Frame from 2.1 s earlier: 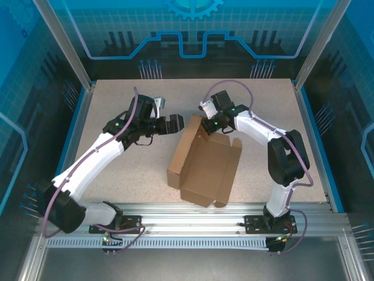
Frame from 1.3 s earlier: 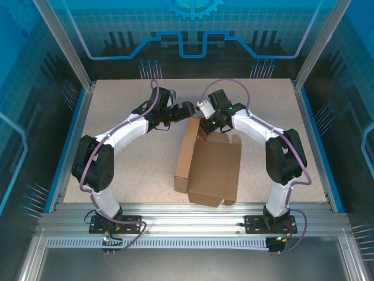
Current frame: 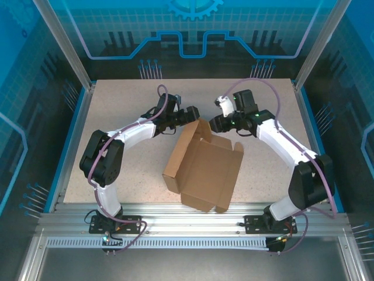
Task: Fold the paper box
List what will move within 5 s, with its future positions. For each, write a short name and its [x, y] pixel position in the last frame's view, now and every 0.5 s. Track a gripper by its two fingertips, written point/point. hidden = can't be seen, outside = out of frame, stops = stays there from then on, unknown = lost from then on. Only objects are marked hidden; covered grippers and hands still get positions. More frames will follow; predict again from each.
brown cardboard box: [203, 167] [203, 167] [202, 168] [199, 170] [197, 169] [197, 169] [196, 169] [194, 168] stops
robot's left gripper: [182, 121]/[197, 115] [183, 121]/[198, 116] [185, 122]/[200, 116] [191, 121]/[205, 117] [193, 122]/[206, 119] [194, 123]/[205, 120] [193, 123]/[205, 119] [191, 116]/[205, 112] [183, 111]/[199, 110] [184, 111]/[202, 115] [186, 114]/[203, 120]
robot's right gripper: [210, 124]/[216, 121] [216, 125]/[218, 125] [203, 130]/[209, 128] [201, 132]/[206, 130] [197, 134]/[203, 130] [197, 130]/[202, 128] [198, 129]/[202, 127] [196, 131]/[204, 128] [200, 149]/[211, 144] [207, 152]/[222, 148] [217, 154]/[231, 152]

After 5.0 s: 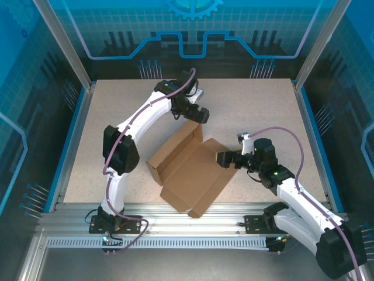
brown cardboard box: [192, 167] [192, 167] [192, 167] [192, 167] [192, 167] [196, 160] [199, 152] [202, 144] [200, 145] [198, 146] [196, 147]
robot's left gripper: [186, 114]/[203, 120] [187, 117]/[203, 124] [191, 116]/[203, 122] [190, 119]/[203, 125] [192, 120]/[202, 125] [181, 116]/[190, 115] [159, 123]/[165, 117] [152, 137]/[157, 131] [151, 147]/[156, 140] [150, 143]/[158, 136] [154, 118]/[163, 116]
robot's right gripper: [217, 154]/[231, 152] [218, 154]/[232, 153] [217, 152]/[231, 151] [217, 152]/[231, 151] [217, 152]/[231, 151] [216, 129]/[229, 126] [222, 128]/[235, 127] [227, 132]/[241, 131] [231, 136]/[245, 134] [227, 146]/[235, 144] [222, 137]/[224, 136]

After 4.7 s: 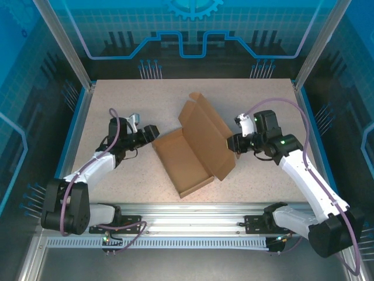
brown cardboard box: [197, 146] [195, 147] [195, 148] [197, 150] [202, 153] [207, 157] [207, 158] [205, 158] [202, 158] [200, 156] [201, 152]
robot's left gripper: [150, 136]/[159, 131] [158, 113]/[167, 113] [165, 102]/[172, 106] [173, 104]/[179, 108] [178, 110]/[183, 113] [181, 114]/[187, 119] [184, 110]/[191, 117] [186, 115]/[190, 119] [186, 119]/[188, 121] [179, 120]/[180, 121] [169, 121]/[171, 122]
robot's right gripper: [227, 142]/[231, 141] [219, 135]/[222, 134] [216, 132]/[219, 130] [215, 132]/[218, 130] [216, 130]/[218, 128] [216, 129]/[218, 128] [215, 129]/[217, 128] [215, 128]/[216, 128] [212, 127]/[213, 126] [209, 126]/[213, 122] [231, 125]/[240, 122]

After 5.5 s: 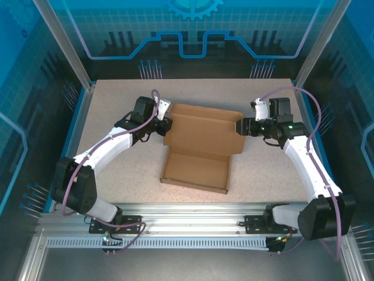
brown cardboard box: [202, 147] [201, 148] [200, 148] [198, 146] [198, 138] [196, 133] [194, 135] [193, 138] [193, 142] [193, 146] [192, 148]
robot's left gripper: [168, 121]/[171, 122] [168, 121]/[171, 123] [168, 122]/[172, 123] [168, 121]/[170, 122] [165, 118]/[168, 118] [163, 112]/[166, 112] [161, 118]/[164, 118] [161, 121]/[163, 121] [161, 126]/[163, 126] [160, 132]/[162, 131] [162, 138]/[164, 137]
robot's right gripper: [237, 126]/[248, 125] [236, 130]/[244, 130] [235, 133]/[241, 132] [232, 133]/[233, 133] [230, 121]/[231, 121] [227, 114]/[228, 114] [225, 117]/[226, 117] [224, 120]/[225, 120] [224, 124]/[226, 124] [223, 128]/[225, 128] [224, 134]/[225, 134]

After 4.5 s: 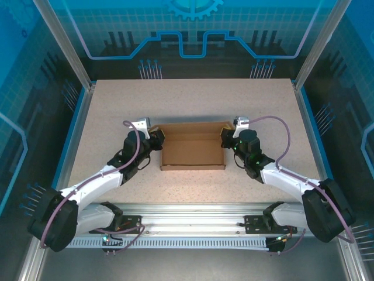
brown cardboard box: [193, 146] [192, 148] [191, 150] stops
robot's left gripper: [160, 132]/[162, 132] [162, 138]/[164, 137] [160, 147]/[163, 147] [156, 152]/[162, 152] [153, 156]/[162, 156] [147, 147]/[157, 147] [160, 135]/[171, 134] [168, 141]/[177, 141] [168, 155]/[178, 154] stops
robot's right gripper: [223, 128]/[225, 128] [224, 134]/[225, 134] [221, 146]/[225, 146] [220, 153]/[228, 152] [221, 158]/[235, 155] [226, 145]/[241, 141] [209, 129]/[224, 128] [202, 137]/[215, 138] [201, 150]/[214, 150] stops

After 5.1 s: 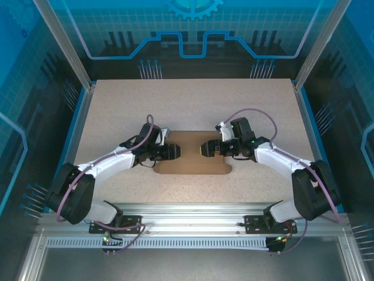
robot's left gripper: [170, 154]/[179, 153] [160, 149]/[170, 147] [158, 154]/[168, 151] [158, 155]/[169, 153] [157, 158]/[173, 154] [159, 158]/[175, 155] [159, 157]/[175, 153] [161, 153]/[176, 150] [160, 149]/[175, 145] [161, 147]/[174, 138] [162, 147]/[173, 136]
robot's right gripper: [201, 151]/[215, 150] [216, 148]/[227, 150] [221, 156]/[230, 157] [219, 158]/[228, 160] [215, 157]/[228, 160] [214, 156]/[227, 159] [213, 155]/[226, 157] [212, 153]/[225, 156] [213, 147]/[226, 149] [216, 144]/[229, 147] [218, 142]/[231, 148]

